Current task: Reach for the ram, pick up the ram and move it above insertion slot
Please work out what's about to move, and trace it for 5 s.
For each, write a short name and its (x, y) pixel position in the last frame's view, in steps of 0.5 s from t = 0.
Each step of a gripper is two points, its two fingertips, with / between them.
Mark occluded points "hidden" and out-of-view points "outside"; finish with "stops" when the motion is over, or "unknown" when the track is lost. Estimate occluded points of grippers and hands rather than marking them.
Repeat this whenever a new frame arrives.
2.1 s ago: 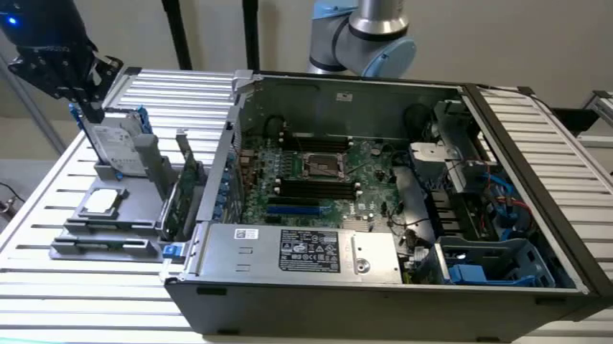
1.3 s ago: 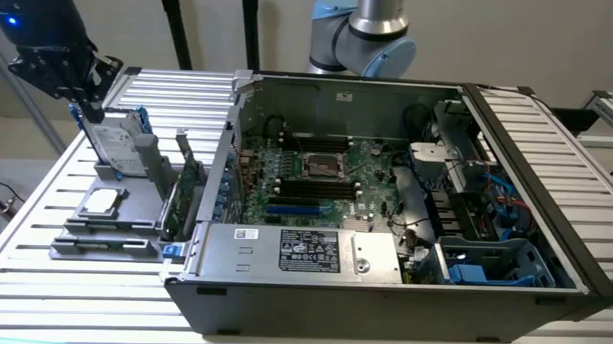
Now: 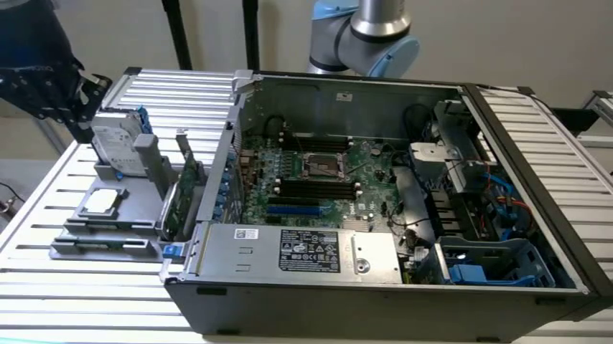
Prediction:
gripper: (88, 139)/(88, 139) (81, 152)/(81, 152) (75, 166)/(75, 166) (71, 177)/(71, 177) stops

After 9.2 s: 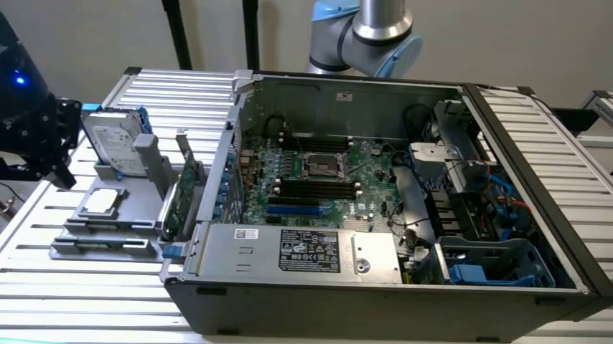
gripper: (67, 185)/(67, 185) (68, 186)/(68, 186) (68, 185)/(68, 185) (72, 181)/(65, 190) (76, 179)/(63, 195) (80, 184)/(67, 200) (83, 188)/(70, 204) (86, 193)/(74, 209) (88, 197)/(77, 213) (91, 201)/(80, 217) (93, 206)/(82, 222)

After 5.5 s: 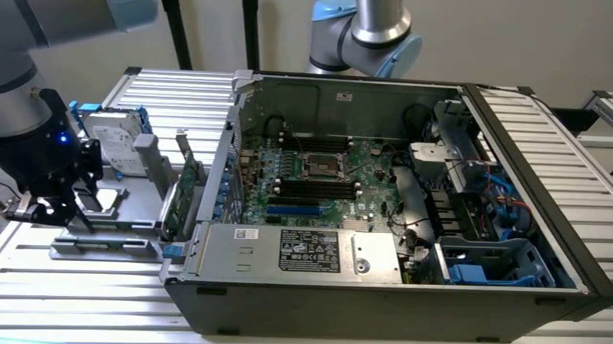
gripper: (95, 211)/(85, 227) (98, 215)/(87, 231) (100, 219)/(90, 234) (102, 222)/(92, 238) (104, 226)/(95, 241) (106, 229)/(97, 245) (107, 232)/(99, 248) (109, 234)/(101, 250) stops

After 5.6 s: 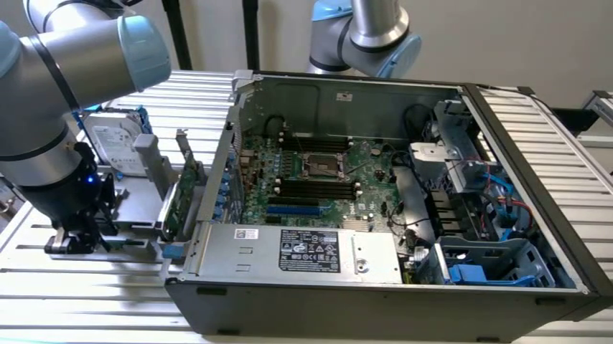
green RAM stick: (102, 246) (102, 244) (102, 244) (102, 243) (102, 243) (99, 239) (96, 235) (91, 228) (88, 220) (87, 211) (86, 201)
gripper: (110, 237)/(103, 252) (109, 240)/(105, 250) (108, 243)/(107, 245) (108, 243)/(107, 245) (107, 243)/(107, 245) (106, 240)/(105, 242) (103, 237)/(102, 239) (99, 231)/(98, 233) (94, 223)/(93, 225) (92, 213)/(91, 215) (92, 203)/(91, 205)

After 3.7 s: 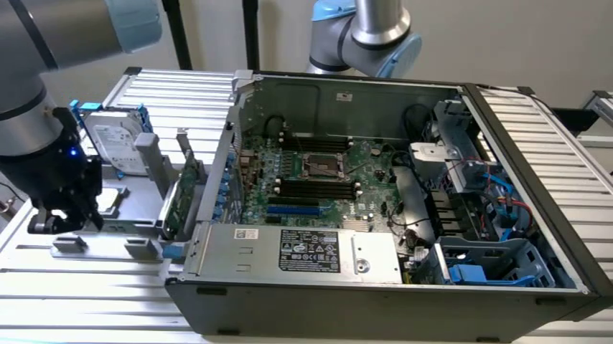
green RAM stick: (89, 226) (88, 216) (87, 207) (85, 198) (86, 189) (94, 181) (101, 174) (109, 166) (121, 161) (137, 157) (152, 153)
gripper: (97, 228)/(96, 230) (93, 219)/(92, 221) (92, 209)/(91, 211) (92, 199)/(91, 201) (92, 187)/(91, 190) (97, 178)/(96, 180) (107, 172)/(106, 174) (119, 166)/(118, 168) (131, 159)/(130, 162) (145, 154)/(144, 156) (161, 150)/(161, 152)

